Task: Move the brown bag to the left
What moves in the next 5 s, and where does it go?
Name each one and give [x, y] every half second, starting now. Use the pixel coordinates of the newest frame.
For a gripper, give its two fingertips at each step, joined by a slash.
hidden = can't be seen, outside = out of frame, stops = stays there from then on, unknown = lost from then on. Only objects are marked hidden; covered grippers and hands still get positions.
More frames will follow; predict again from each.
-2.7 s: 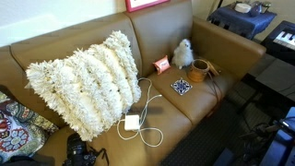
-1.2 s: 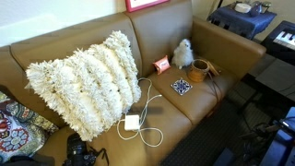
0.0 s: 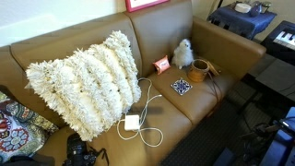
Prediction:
gripper: outside outside outside outside outside outside outside/[262, 9] [290, 5]/[263, 17] [277, 11]/[252, 23] outside outside

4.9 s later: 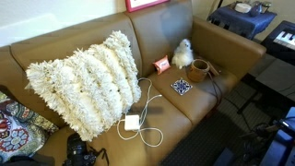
gripper: outside outside/[213, 10] [228, 17]/[211, 27] [227, 32]/[211, 41] [227, 36]/[212, 45] [224, 49]/[208, 56] [224, 53]/[208, 60] [224, 52]/[208, 59] [220, 56]/[205, 63] [220, 87]/[207, 95] [223, 89]/[211, 99]

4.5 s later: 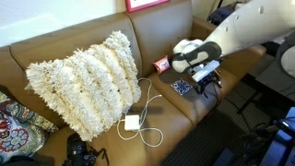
gripper: [220, 88]/[208, 97] [223, 89]/[211, 99] [223, 90]/[211, 99] [223, 89]/[211, 99] [221, 84]/[209, 93] [218, 80]/[206, 89] [213, 76]/[201, 84] [207, 72]/[195, 79] [203, 75]/[189, 78] [208, 75]/[194, 78] [213, 74]/[199, 77]

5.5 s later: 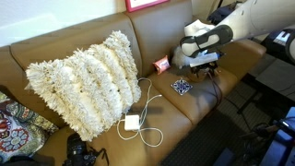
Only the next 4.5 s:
gripper: [213, 74]/[199, 77] [210, 71]/[198, 76] [206, 66]/[197, 73] [206, 70]/[200, 79] [206, 73]/[200, 82] stops

